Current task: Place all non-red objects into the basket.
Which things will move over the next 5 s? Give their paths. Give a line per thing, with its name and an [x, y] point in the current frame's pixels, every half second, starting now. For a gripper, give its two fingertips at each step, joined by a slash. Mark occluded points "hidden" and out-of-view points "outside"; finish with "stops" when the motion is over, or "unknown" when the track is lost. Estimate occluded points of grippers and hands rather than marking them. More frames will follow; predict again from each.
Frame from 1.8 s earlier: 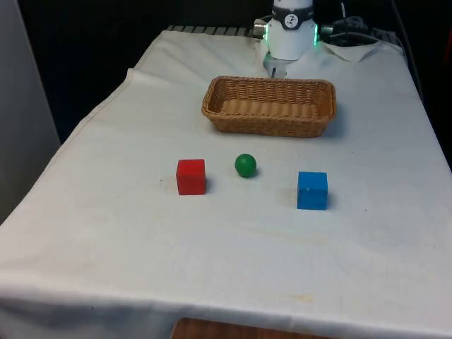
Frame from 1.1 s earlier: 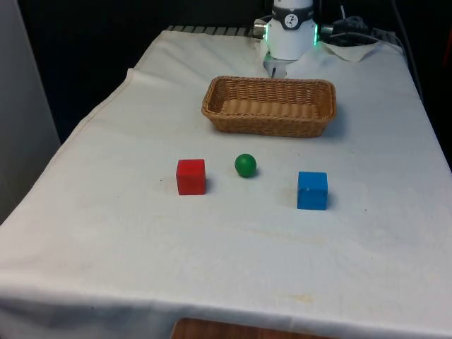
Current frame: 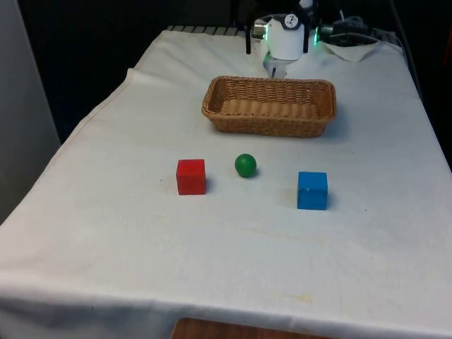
green ball: [245, 165] [245, 165] [245, 165] [245, 165] [245, 165] [245, 165] [245, 165] [245, 165] [245, 165] [246, 165] [248, 151]
black two-finger gripper: [249, 53]/[306, 52] [246, 77]/[302, 78] [244, 102]/[297, 103] [241, 122]/[292, 125] [239, 137]/[289, 139] [238, 148]/[287, 150] [234, 156]/[282, 157] [230, 162]/[278, 164] [228, 165]/[271, 167] [232, 168]/[263, 169] [235, 155]/[261, 156]

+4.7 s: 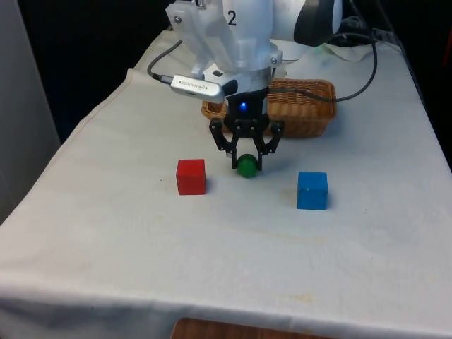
green ball: [247, 165] [249, 142] [251, 119] [253, 99] [256, 83] [259, 68] [262, 61] [261, 59] [256, 73] [252, 90] [249, 104]
black two-finger gripper: [234, 169]/[260, 170] [236, 146]/[262, 147] [238, 123]/[264, 123] [240, 103]/[267, 102] [243, 88]/[270, 86] [246, 73]/[273, 70] [250, 66]/[275, 61] [249, 65]/[273, 60] [245, 78]/[268, 74] [241, 94]/[264, 91] [237, 101]/[268, 99]

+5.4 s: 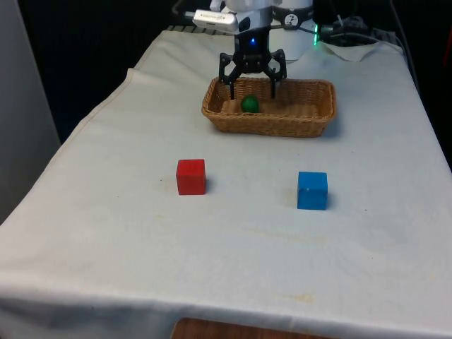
black two-finger gripper: [232, 99]/[273, 97] [240, 81]/[283, 76] [251, 71]/[295, 65] [263, 67]/[309, 60] [280, 72]/[327, 64] [298, 76]/[347, 69] [313, 82]/[363, 75] [313, 96]/[364, 89] [313, 109]/[365, 103] [308, 124]/[360, 119] [297, 141]/[349, 139]

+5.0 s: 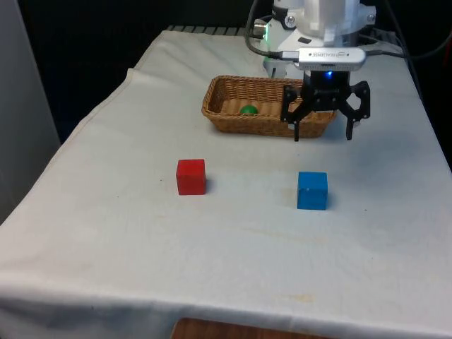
blue cube: [312, 191] [312, 191] [312, 191] [312, 191] [313, 191] [315, 191] [317, 168] [316, 138] [315, 107] [314, 82] [312, 65]
black two-finger gripper: [297, 141]/[349, 139] [295, 156]/[348, 156] [294, 171]/[347, 172] [292, 186]/[347, 189] [294, 194]/[342, 196] [299, 197]/[334, 199] [299, 176]/[333, 177] [299, 145]/[334, 146] [298, 114]/[333, 113] [298, 88]/[331, 87] [296, 71]/[329, 69]

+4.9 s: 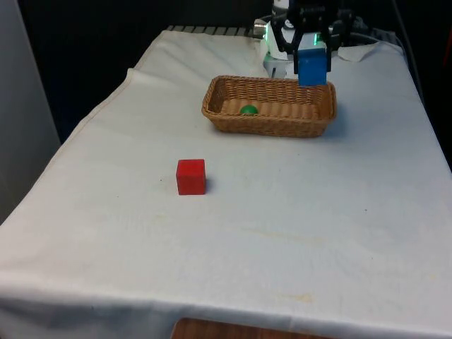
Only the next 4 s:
blue cube: [312, 67] [311, 55] [309, 45] [307, 46] [301, 58] [294, 77] [288, 93] [286, 103] [285, 105]
black two-finger gripper: [296, 73]/[329, 71] [295, 61]/[327, 58] [295, 52]/[325, 48] [293, 52]/[322, 48] [287, 64]/[315, 61] [280, 82]/[308, 80] [275, 97]/[302, 96] [269, 99]/[305, 99] [268, 91]/[311, 90]

